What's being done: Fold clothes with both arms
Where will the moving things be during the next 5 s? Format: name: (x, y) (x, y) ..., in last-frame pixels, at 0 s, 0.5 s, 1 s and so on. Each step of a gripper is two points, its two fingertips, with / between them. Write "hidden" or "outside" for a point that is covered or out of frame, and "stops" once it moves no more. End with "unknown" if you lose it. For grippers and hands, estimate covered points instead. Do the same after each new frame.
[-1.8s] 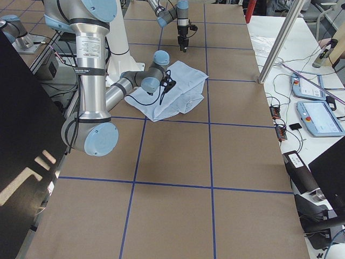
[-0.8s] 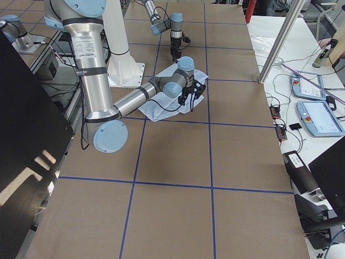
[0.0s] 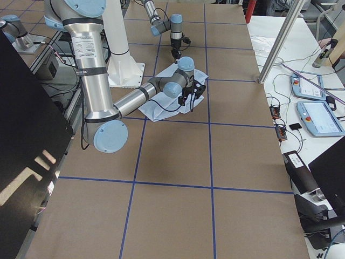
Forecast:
light blue shirt: (172, 91) (182, 83) (189, 78) (192, 79) stops
robot's left gripper: (176, 64)/(177, 64) (191, 58)/(191, 58) (215, 56)/(215, 56) (222, 57)/(223, 57) (220, 51)/(222, 52) (218, 43)/(219, 44) (218, 42)/(219, 43) (218, 42)/(219, 43) (218, 41)/(220, 42) (218, 39)/(220, 39) (218, 38)/(220, 39)
robot's right gripper: (192, 95)/(184, 105) (192, 95)/(184, 105) (193, 91)/(185, 101) (189, 79)/(183, 89) (174, 72)/(171, 83) (164, 76)/(166, 84) (162, 81)/(165, 88) (163, 88)/(167, 95) (159, 98)/(163, 105) (161, 89)/(163, 96) (163, 79)/(156, 87)

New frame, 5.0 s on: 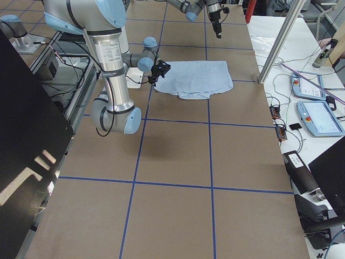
robot's left gripper: (218, 38)/(220, 39) (217, 38)/(219, 39) (217, 38)/(219, 39) (217, 38)/(219, 39) (217, 38)/(219, 39) (217, 38)/(218, 39) (216, 38)/(218, 39) (202, 45)/(205, 45) (174, 55)/(178, 55) (159, 61)/(163, 62) (155, 62)/(160, 63)
robot's right gripper: (163, 79)/(156, 87) (164, 82)/(154, 87) (164, 83)/(154, 88) (163, 83)/(153, 88) (160, 85)/(153, 88) (157, 86)/(155, 87) stops

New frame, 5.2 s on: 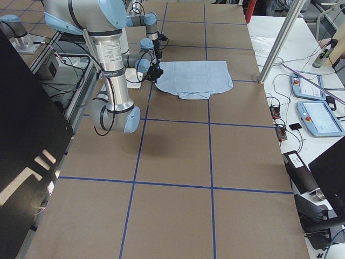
light blue shirt: (194, 79) (194, 79) (196, 79) (201, 79) (205, 79) (207, 79) (209, 79) stops
robot's left gripper: (155, 62)/(159, 63) (156, 63)/(157, 63) (161, 56)/(161, 56) (180, 47)/(180, 47) (200, 44)/(200, 44) (216, 49)/(216, 49) (222, 55)/(222, 55) (223, 55)/(227, 55) (221, 48)/(224, 49) (217, 27)/(218, 29) (217, 4)/(214, 7)
robot's right gripper: (156, 83)/(156, 83) (156, 84)/(156, 84) (161, 78)/(161, 78) (178, 70)/(178, 70) (200, 68)/(199, 68) (216, 73)/(216, 73) (222, 78)/(222, 78) (231, 74)/(226, 79) (235, 78)/(228, 87) (230, 94)/(226, 105) (218, 110)/(219, 122)

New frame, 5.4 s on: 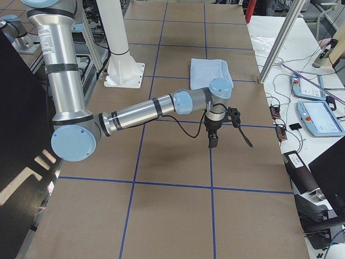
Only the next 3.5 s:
robot's left gripper: outside outside outside outside outside outside outside/(199, 0) outside/(199, 1)
robot's right gripper: (209, 131)/(211, 146) (204, 140)/(207, 157) (204, 139)/(207, 156) (204, 139)/(207, 156) (200, 142)/(203, 160) (191, 157)/(191, 175) (189, 164)/(189, 182) (189, 165)/(190, 183)

